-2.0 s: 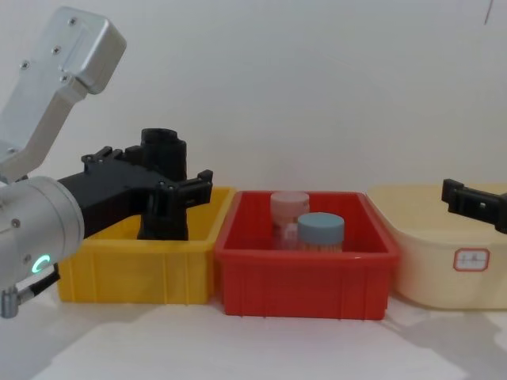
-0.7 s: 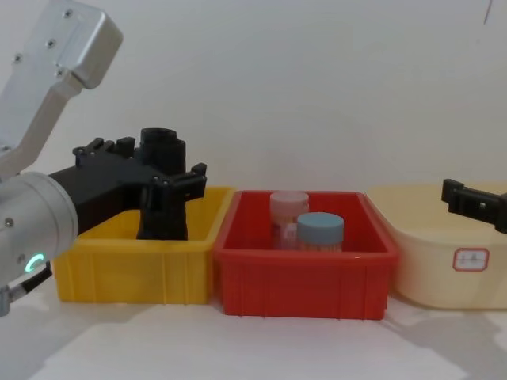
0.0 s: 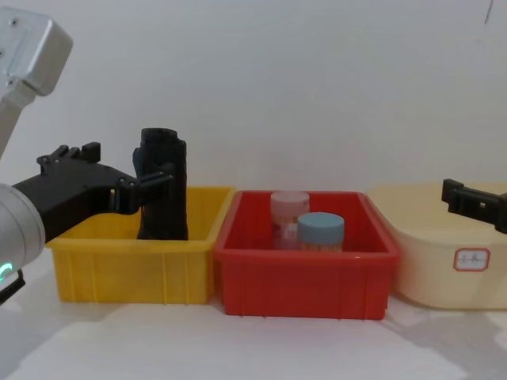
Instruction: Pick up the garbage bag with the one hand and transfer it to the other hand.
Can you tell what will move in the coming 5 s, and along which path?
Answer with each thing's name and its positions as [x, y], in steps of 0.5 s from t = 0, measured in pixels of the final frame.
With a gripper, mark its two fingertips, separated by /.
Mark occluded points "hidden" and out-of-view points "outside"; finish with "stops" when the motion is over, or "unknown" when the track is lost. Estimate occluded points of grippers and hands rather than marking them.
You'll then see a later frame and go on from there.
black garbage bag roll: [162, 215] [162, 215] [162, 215] [162, 215] [164, 215] [167, 213] [177, 187] [198, 123] [267, 114] [336, 104] [391, 100]
robot's left gripper: [104, 148]/[173, 170] [110, 153]/[176, 170] [121, 147]/[183, 161] [127, 148]/[187, 159] [132, 159]/[190, 167] [152, 165]/[188, 170] [169, 145]/[195, 149] [202, 72]/[223, 77] [262, 33]/[283, 37] [342, 37]/[362, 38] [396, 46]/[416, 46]

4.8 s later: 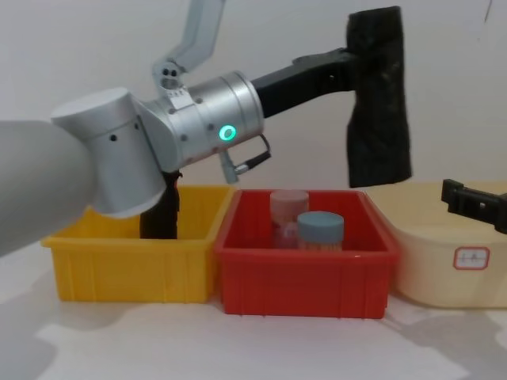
black garbage bag roll: [378, 98] [410, 104] [421, 105] [422, 106] [424, 106] [425, 106] [426, 105] stops
robot's left gripper: [379, 44]/[399, 44] [410, 49]/[431, 49] [422, 50]/[443, 49] [425, 51]/[446, 50] [426, 50]/[447, 49] [427, 51]/[448, 49] [427, 51]/[448, 50] [427, 51]/[448, 50] [427, 51]/[448, 50] [424, 50]/[453, 49] [412, 51]/[465, 49]
robot's right gripper: [444, 181]/outside [444, 181]/outside [443, 179]/outside [424, 166]/[496, 144] [401, 166]/[471, 140] [396, 165]/[464, 140] [400, 159]/[467, 136] [395, 153]/[454, 133] [402, 145]/[436, 133] stops

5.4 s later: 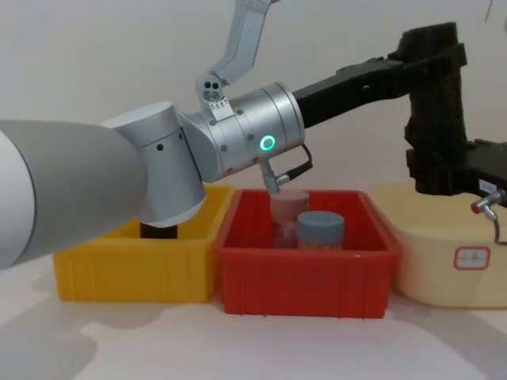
black garbage bag roll: [435, 109] [473, 123] [501, 179] [505, 213] [504, 230] [504, 230] [504, 230] [504, 230] [504, 230] hidden hidden
robot's left gripper: [411, 51]/[466, 49] [411, 52]/[466, 49] [411, 51]/[466, 49] [411, 52]/[466, 49] [386, 43]/[442, 41] [323, 13]/[383, 14] outside outside outside outside outside
robot's right gripper: [409, 151]/[443, 140] [444, 160]/[476, 152] [493, 154]/outside [504, 140]/outside [496, 82]/outside [462, 75]/outside [408, 108]/[471, 89] [356, 142]/[417, 119] [312, 189]/[368, 161] [287, 220]/[339, 190] [289, 210]/[341, 185]

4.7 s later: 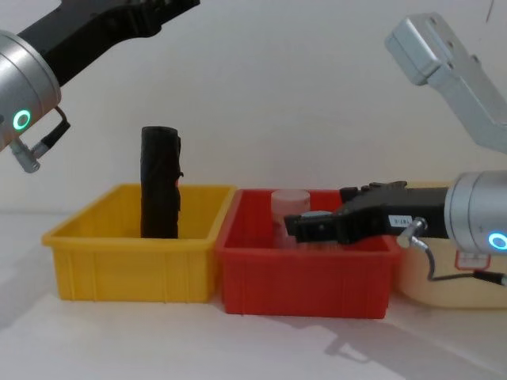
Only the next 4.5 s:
blue-lidded toothpick jar: [320, 253] [320, 253] [320, 253] [320, 253] [320, 253] [329, 238] [349, 168] [370, 188] [392, 209] [409, 225]
robot's right gripper: [284, 219]/[337, 191] [291, 209]/[343, 184] [292, 219]/[343, 194] [295, 226]/[345, 201] [296, 234]/[338, 214] [307, 213]/[341, 200] [331, 136]/[368, 128] [372, 99]/[410, 90] [397, 129]/[434, 116] [412, 151]/[467, 132]

